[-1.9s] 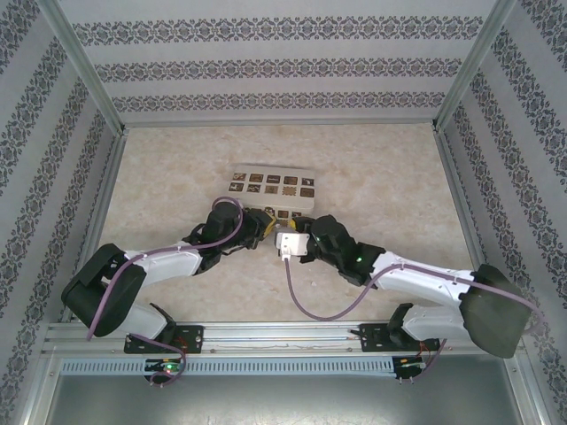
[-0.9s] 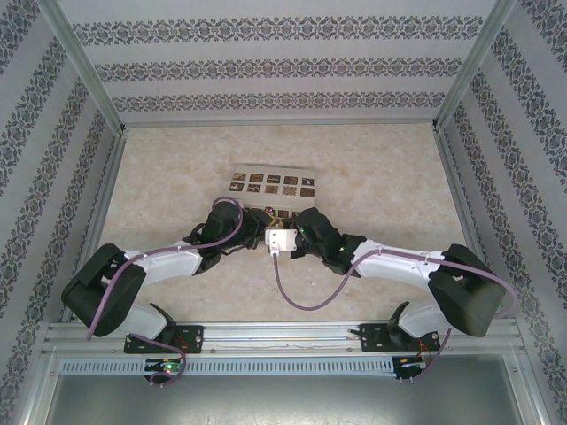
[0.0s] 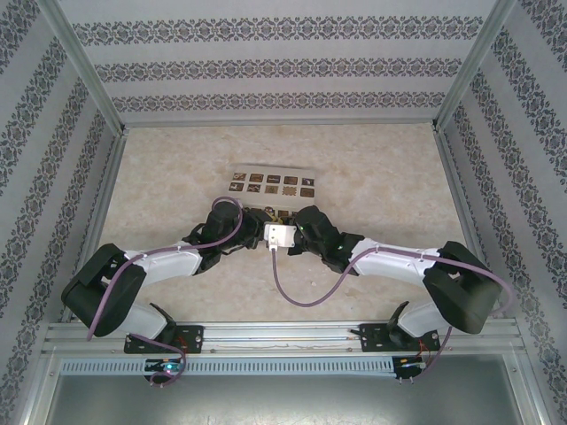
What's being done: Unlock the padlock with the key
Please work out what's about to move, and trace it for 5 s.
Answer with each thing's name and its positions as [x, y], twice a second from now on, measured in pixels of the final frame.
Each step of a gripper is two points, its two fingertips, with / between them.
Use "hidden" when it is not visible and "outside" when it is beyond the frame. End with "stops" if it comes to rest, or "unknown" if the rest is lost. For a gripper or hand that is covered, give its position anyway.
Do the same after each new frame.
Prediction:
beige box with picture tiles: [270, 195] [269, 193] [268, 194] [268, 195] [268, 196] [268, 196] [268, 197] [273, 200] [283, 203] [288, 201] [289, 200]
small blue padlock: [271, 220] [270, 219] [269, 220] [269, 222] [268, 223] hidden hidden [272, 228] [295, 234] stops
small silver key: hidden hidden hidden hidden hidden hidden hidden [276, 233] [299, 243] [299, 244] [293, 243]
robot's left gripper: [273, 222]/[274, 220] [272, 220]/[272, 218] [272, 223]/[272, 222] [273, 224]/[273, 222] [273, 224]/[273, 223] [272, 225]/[273, 224] [272, 225]/[273, 222] [266, 231]/[270, 223] [243, 213]/[252, 206] [227, 205]/[242, 200] [221, 205]/[236, 200]
robot's right gripper: [279, 228]/[279, 223] [278, 225]/[278, 225] [277, 230]/[279, 226] [279, 233]/[283, 224] [276, 230]/[278, 224] [276, 230]/[277, 227] [276, 228]/[276, 228] [282, 235]/[282, 235] [301, 242]/[301, 242] [300, 244]/[300, 244] [304, 242]/[308, 243]

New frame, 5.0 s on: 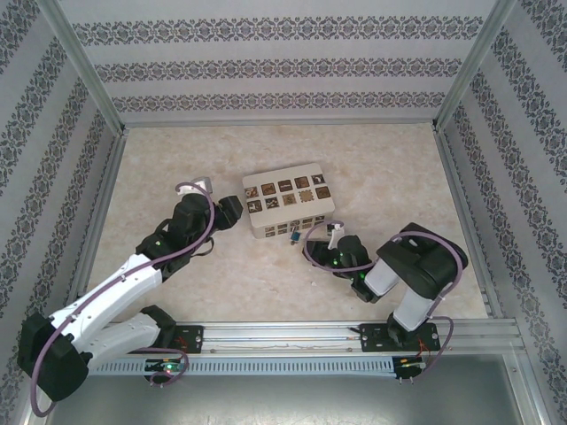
robot's left gripper: [221, 205]/[237, 200] [221, 203]/[240, 197] [241, 206]/[256, 198] [251, 216]/[260, 210] [250, 221]/[257, 215] [244, 221]/[253, 215] [251, 203]/[261, 197] [269, 207]/[278, 202] stops
robot's right gripper: [304, 242]/[308, 243] [308, 229]/[329, 231] [305, 228]/[323, 232] [302, 217]/[320, 223] [297, 205]/[315, 211] [306, 210]/[324, 216] [312, 212]/[328, 217] [303, 216]/[316, 220] [297, 214]/[307, 219] [292, 216]/[301, 220] [288, 218]/[295, 220]

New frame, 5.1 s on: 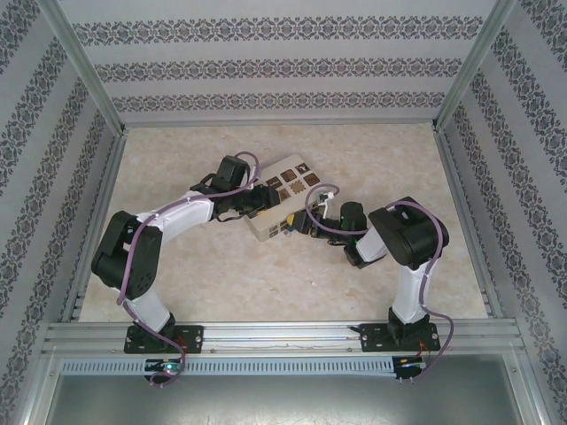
small blue padlock: [291, 226] [291, 228] [292, 229] [293, 230] [293, 230] [293, 230] [292, 229] [293, 225] [297, 221] [305, 215] [318, 207]
small silver key: [287, 233] [287, 235] [288, 236] [289, 238] [291, 239] [289, 239] [286, 236] [288, 232] [291, 228] [299, 222] [312, 216]
robot's left gripper: [270, 207]/[280, 203] [270, 208]/[279, 203] [270, 208]/[279, 204] [269, 209]/[278, 205] [269, 210]/[278, 205] [272, 213]/[281, 208] [274, 216]/[282, 211] [274, 216]/[282, 211] [274, 216]/[282, 212] [273, 218]/[282, 213] [255, 216]/[268, 212]
robot's right gripper: [288, 218]/[295, 220] [289, 220]/[294, 221] [292, 222]/[295, 223] [294, 223]/[295, 223] [295, 223]/[295, 223] [296, 224]/[296, 224] [296, 222]/[296, 222] [297, 220]/[297, 220] [300, 215]/[300, 215] [307, 207]/[307, 207] [319, 202]/[319, 202]

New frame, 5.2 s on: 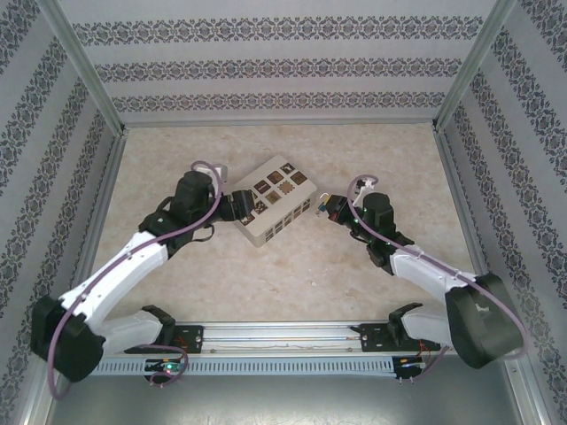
small blue padlock: [323, 204] [327, 210] [334, 217] [336, 229] [330, 239] [321, 252] [312, 266] [306, 267] [302, 268] [299, 266] [298, 264]
small silver key: [318, 213] [324, 221] [332, 228] [336, 242] [330, 252] [322, 266] [313, 280] [308, 279] [305, 279] [301, 275] [299, 274]
robot's left gripper: [232, 200]/[251, 199] [189, 199]/[223, 207] [190, 202]/[222, 219] [206, 205]/[231, 231] [219, 224]/[238, 252] [221, 223]/[239, 251] stops
robot's right gripper: [327, 199]/[327, 199] [329, 206]/[330, 206] [336, 209]/[336, 209] [339, 222]/[339, 222] [332, 232]/[332, 232] [320, 247]/[321, 247] [312, 261]/[312, 261] [306, 260]/[306, 260] [301, 262]/[301, 262] [297, 261]/[297, 261] [296, 257]/[297, 257]

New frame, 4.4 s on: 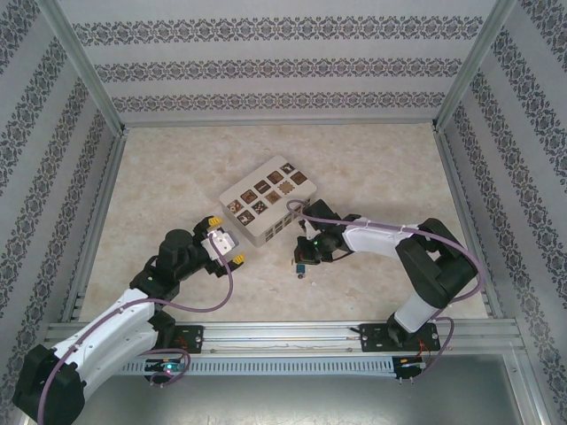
robot's left gripper: [223, 223]/[241, 252] [223, 223]/[242, 252] [224, 223]/[242, 252] [224, 223]/[242, 252] [219, 221]/[238, 249] [217, 220]/[236, 248] [209, 217]/[232, 242] [176, 200]/[211, 208] [150, 216]/[185, 212] stops
robot's right gripper: [297, 261]/[297, 261] [296, 258]/[296, 258] [295, 256]/[304, 256] [306, 239]/[327, 237] [326, 215]/[354, 213] [343, 193]/[376, 193] [357, 192]/[390, 193] [366, 191]/[399, 192] [369, 196]/[401, 196] [366, 196]/[397, 195] [364, 193]/[394, 193]

